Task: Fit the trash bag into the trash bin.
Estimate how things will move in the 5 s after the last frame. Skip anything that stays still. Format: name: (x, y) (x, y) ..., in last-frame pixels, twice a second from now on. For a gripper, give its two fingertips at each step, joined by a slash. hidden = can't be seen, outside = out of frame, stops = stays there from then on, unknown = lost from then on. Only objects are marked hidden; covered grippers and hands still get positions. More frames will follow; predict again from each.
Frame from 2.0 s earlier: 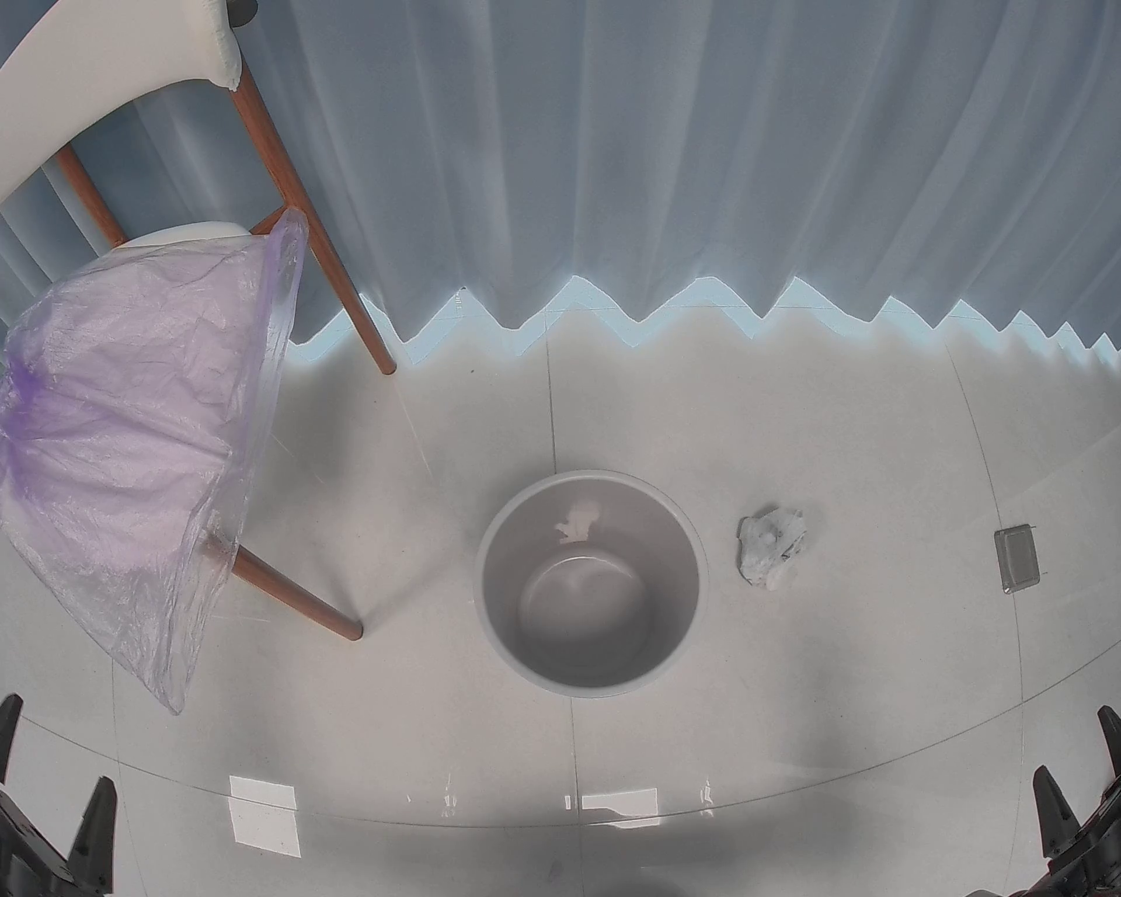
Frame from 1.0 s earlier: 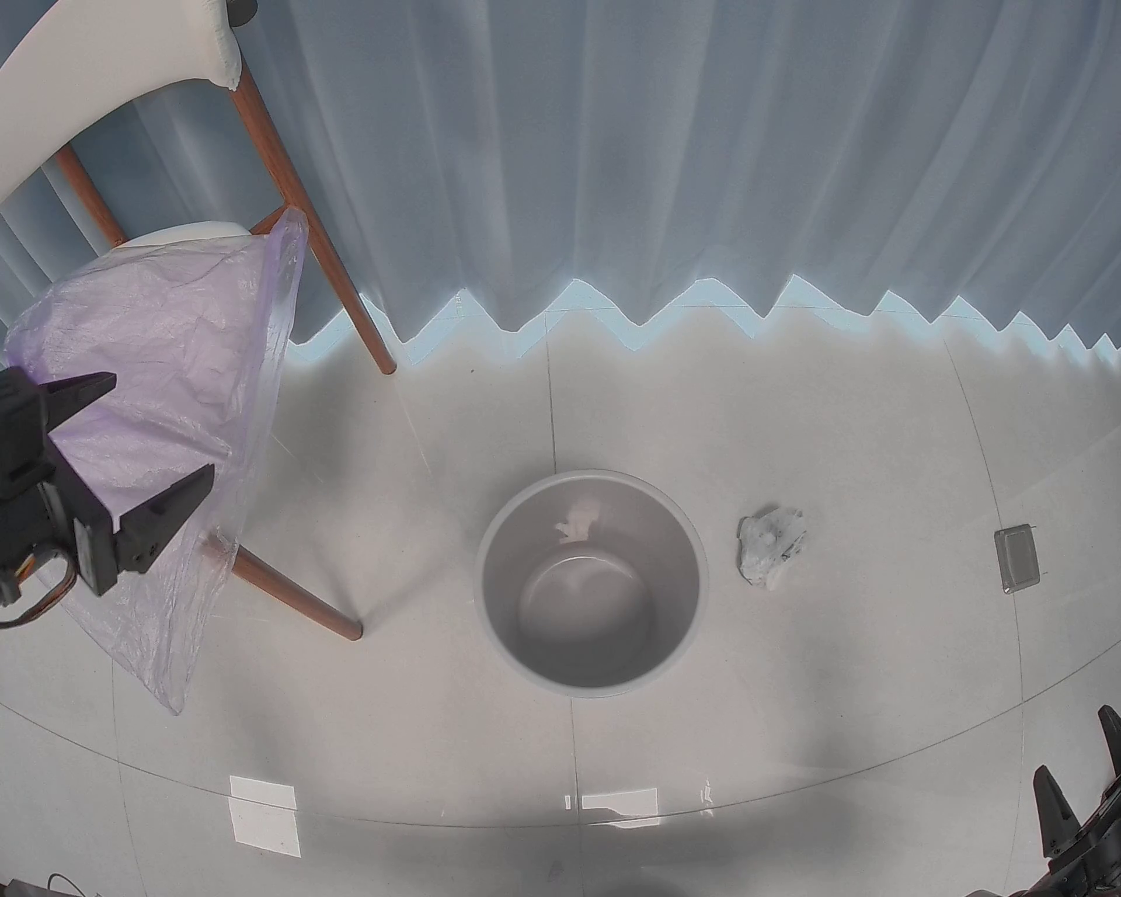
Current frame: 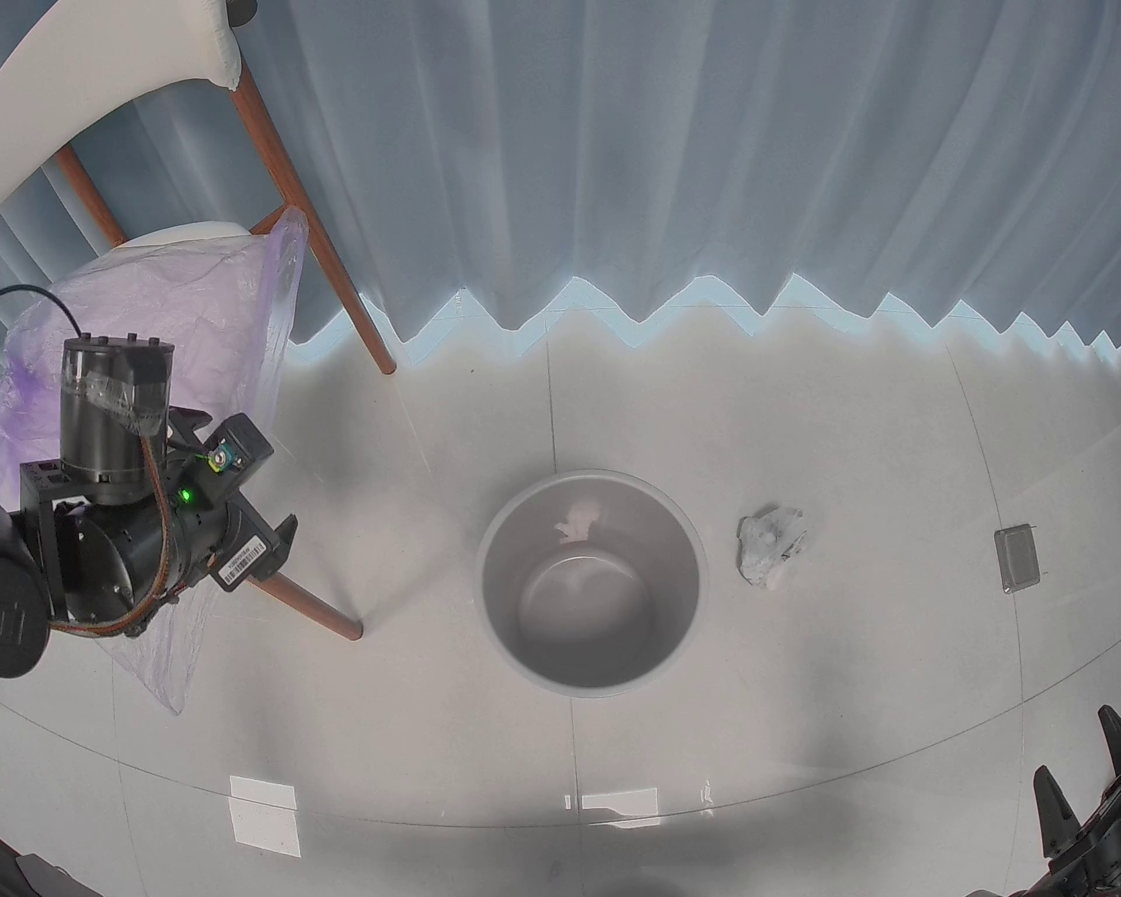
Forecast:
purple translucent trash bag: (147, 431) (148, 431) (140, 428) (125, 426) (135, 427) (194, 415) (269, 411) (409, 440) (478, 492) (500, 559) (518, 613)
robot's left gripper: (206, 421)/(285, 517) (219, 383)/(287, 469) (238, 407)/(241, 411) (189, 366)/(195, 367) (145, 295)/(148, 292) (200, 253)/(201, 249) (285, 359)/(283, 358) (513, 303)/(517, 298) (624, 327)/(630, 325) (570, 430)/(574, 430) (569, 423)/(573, 424)

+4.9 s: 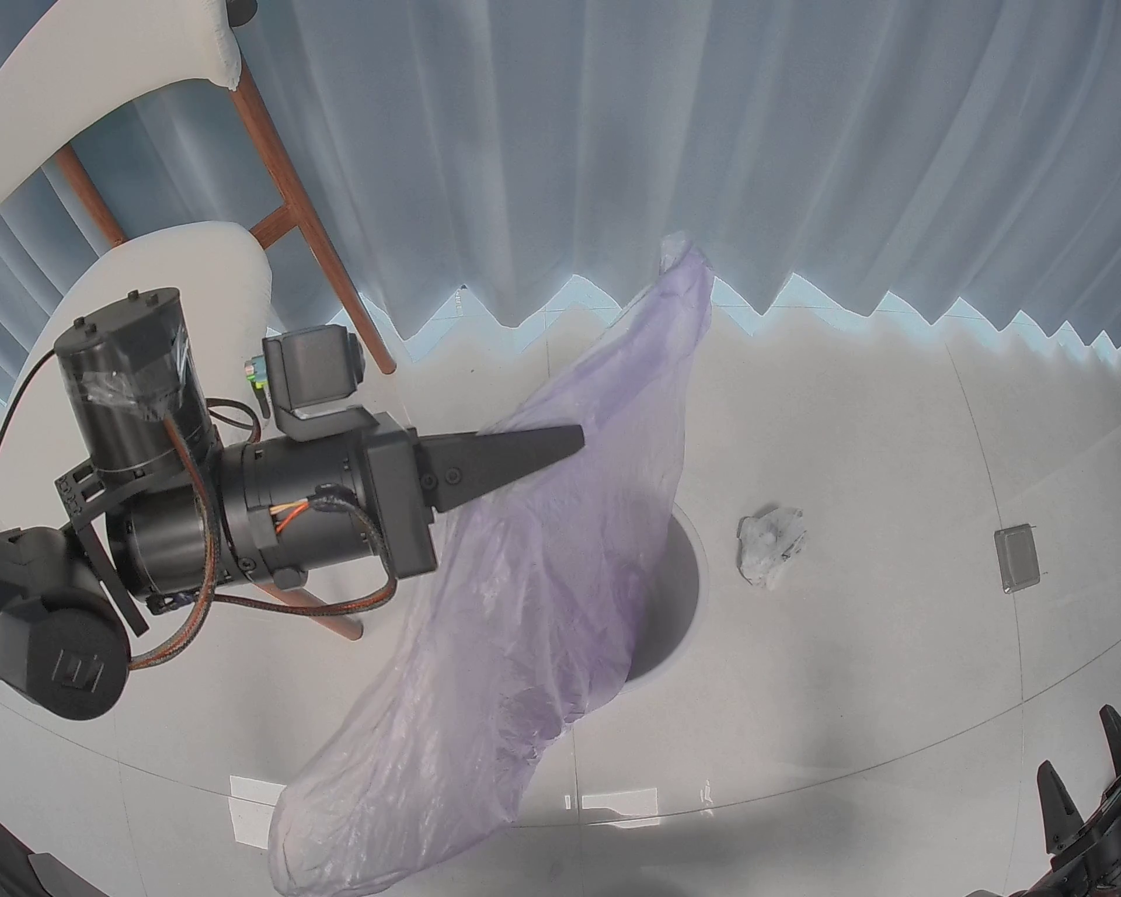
purple translucent trash bag: (518, 613) (525, 615) (537, 649) (595, 679) (620, 691) (601, 668) (581, 648) (567, 636) (563, 639) (552, 650) (556, 641)
robot's left gripper: (569, 427)/(573, 428) (575, 400)/(579, 400) (581, 521)/(585, 523) (647, 730)/(651, 735) (631, 683)/(635, 688) (627, 563)/(632, 566) (585, 518)/(591, 520) (568, 507)/(574, 509) (565, 508)/(571, 510) (566, 503)/(572, 506) (582, 491)/(588, 494)
robot's right gripper: (1041, 771)/(1098, 716) (1041, 771)/(1098, 717) (1038, 775)/(1097, 717) (1037, 776)/(1096, 717) (1067, 744)/(1113, 694) (1001, 675)/(1048, 652) (873, 659)/(937, 647) (792, 577)/(838, 577) (728, 526)/(732, 527) (605, 639)/(610, 640) (663, 649)/(668, 650)

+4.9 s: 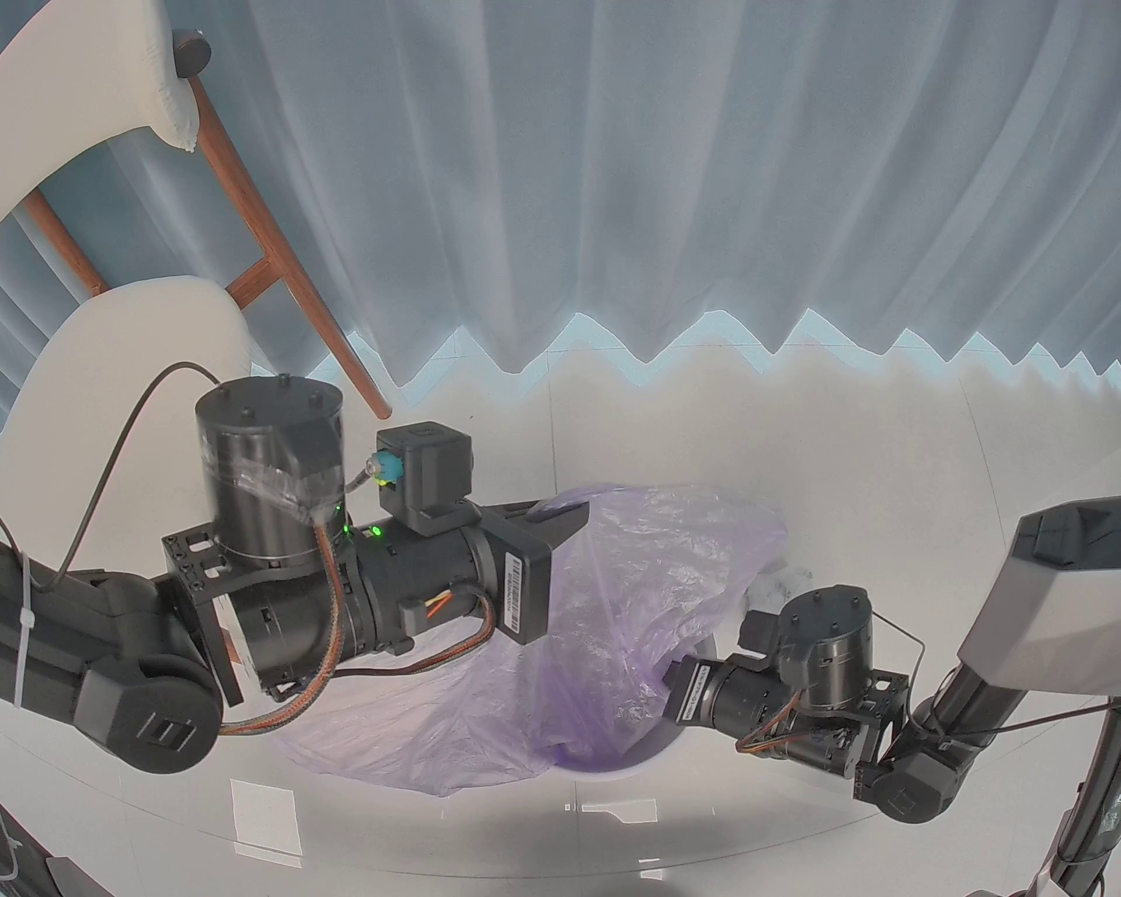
purple translucent trash bag: (560, 648) (555, 618) (581, 624) (600, 638) (606, 645) (609, 652) (611, 659) (594, 663) (606, 667) (620, 683) (617, 683)
robot's left gripper: (576, 501)/(582, 504) (599, 447)/(604, 449) (650, 479)/(656, 481) (679, 490)/(685, 492) (675, 488)/(681, 489) (665, 512)/(671, 514) (638, 559)/(644, 562) (583, 567)/(588, 570) (628, 695)/(633, 698) (644, 731)/(649, 735) (641, 722)/(646, 726)
robot's right gripper: (645, 669)/(649, 669) (742, 678)/(747, 677) (604, 767)/(609, 766) (461, 827)/(466, 825) (469, 744)/(475, 743) (559, 664)/(564, 664) (508, 761)/(513, 760) (553, 853)/(558, 849) (761, 725)/(765, 724) (734, 659)/(804, 674) (722, 641)/(811, 663)

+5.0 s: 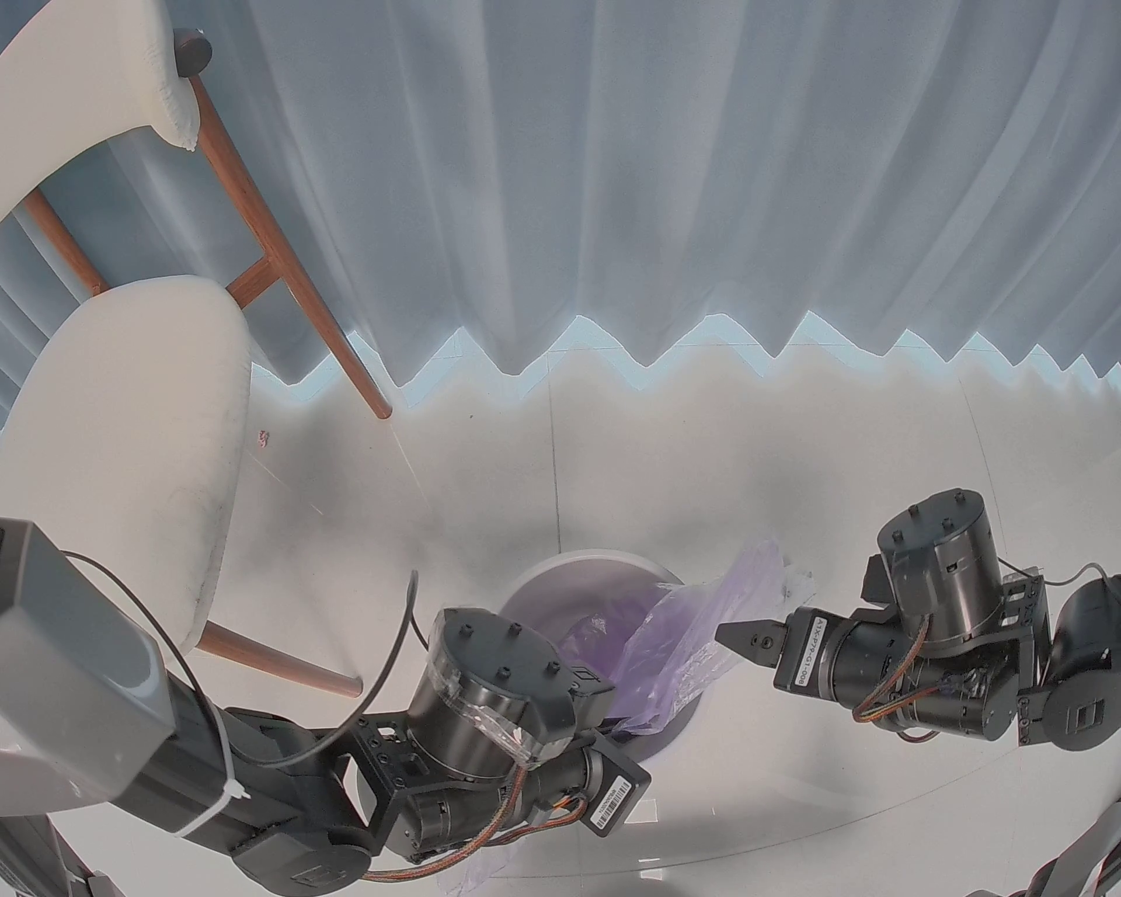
robot's left gripper: (641, 722)/(646, 726) (643, 714)/(648, 717) (646, 716)/(651, 719) (646, 717)/(652, 720) (645, 718)/(650, 721) (643, 723)/(648, 727) (596, 700)/(675, 740) (436, 689)/(548, 737) (417, 733)/(509, 771) (401, 780)/(481, 831) (432, 741)/(515, 785)
robot's right gripper: (722, 641)/(811, 663) (745, 598)/(829, 624) (757, 661)/(842, 672) (728, 640)/(814, 652) (720, 657)/(781, 665) (722, 607)/(727, 608) (709, 582)/(714, 583) (722, 598)/(726, 599) (728, 599)/(732, 601) stops

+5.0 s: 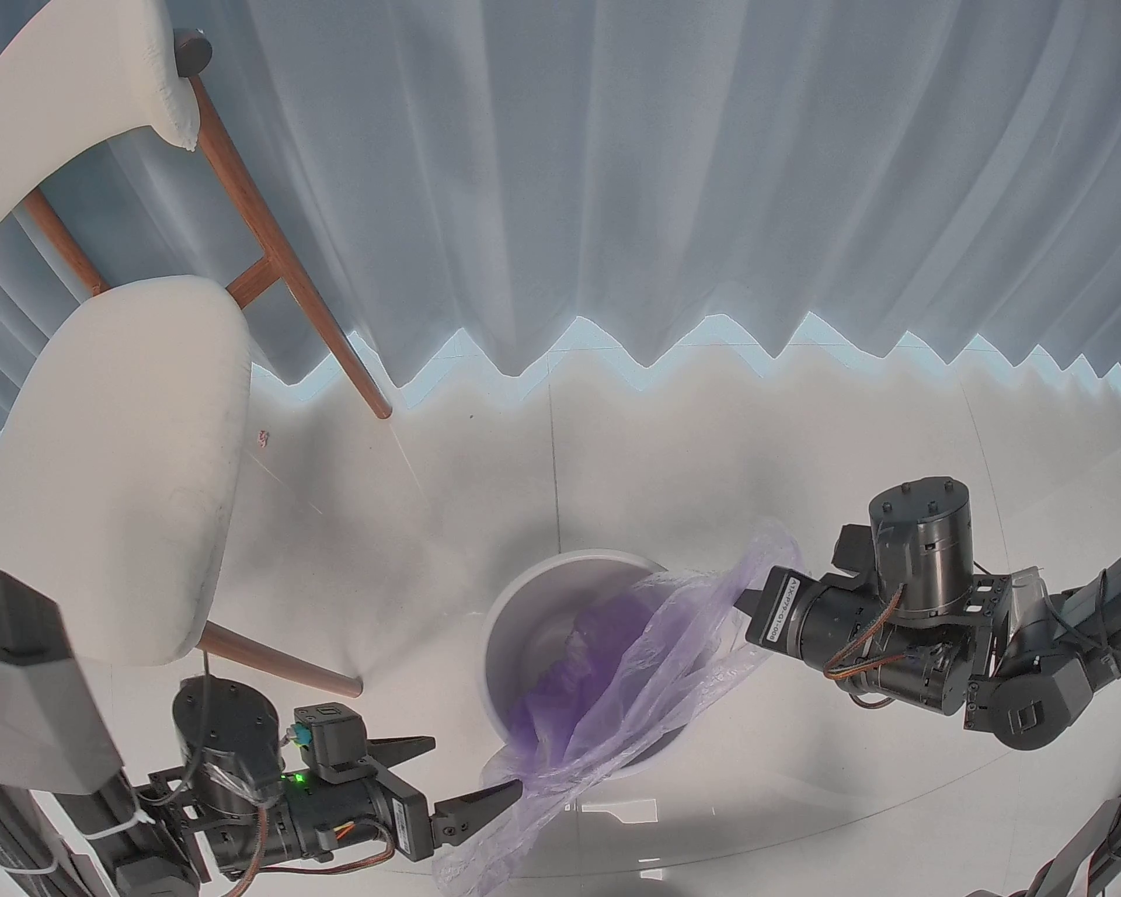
purple translucent trash bag: (613, 692) (614, 700) (615, 694) (599, 648) (573, 601) (574, 605) (581, 610) (587, 612) (591, 596) (599, 572) (598, 580)
robot's left gripper: (432, 741)/(515, 785) (444, 770)/(526, 810) (498, 768)/(505, 770) (489, 639)/(493, 639) (453, 613)/(457, 613) (459, 579)/(463, 578) (481, 602)/(484, 601) (480, 602)/(484, 601) (454, 573)/(458, 572) (450, 587)/(454, 586) (436, 590)/(440, 589)
robot's right gripper: (732, 604)/(736, 605) (732, 607)/(737, 609) (731, 597)/(735, 598) (713, 496)/(718, 498) (667, 462)/(672, 463) (668, 483)/(672, 484) (655, 505)/(726, 534) (624, 552)/(704, 576) (676, 582)/(681, 583) (764, 528)/(768, 528) (738, 534)/(742, 534)

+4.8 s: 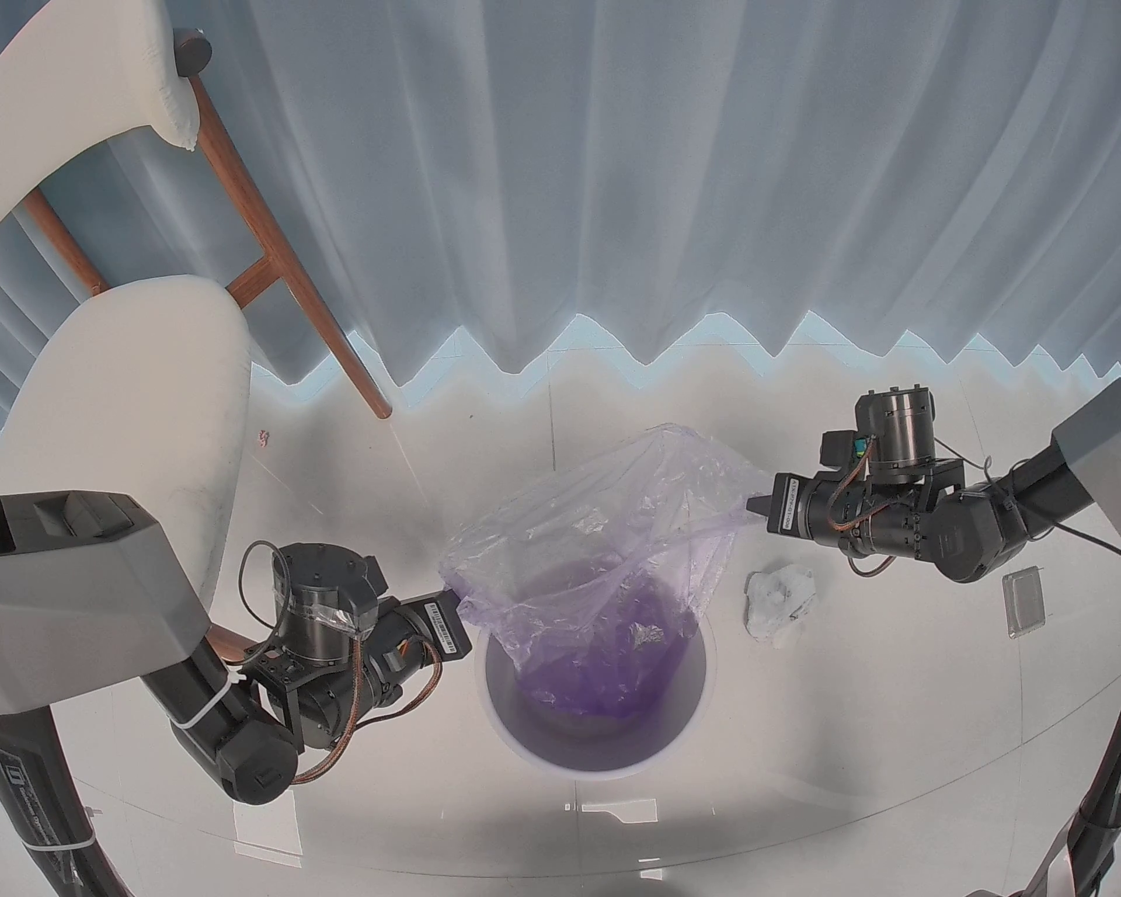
purple translucent trash bag: (601, 571) (594, 592) (593, 615) (594, 637) (598, 637) (598, 629) stops
robot's left gripper: (452, 591)/(456, 590) (431, 610)/(435, 609) (421, 665)/(425, 664) (421, 703)/(425, 703) (394, 709)/(453, 705) (343, 657)/(423, 647) (238, 594)/(297, 580) (244, 572)/(232, 505) (365, 697)/(364, 669) (481, 702)/(528, 575) (555, 715)/(601, 592)
robot's right gripper: (749, 511)/(753, 512) (730, 545)/(734, 545) (741, 610)/(744, 611) (762, 646)/(765, 646) (761, 644)/(780, 644) (778, 625)/(830, 641) (838, 643)/(881, 663) (880, 712)/(923, 719) (920, 744)/(958, 732) (929, 742)/(968, 723) (929, 748)/(968, 726)

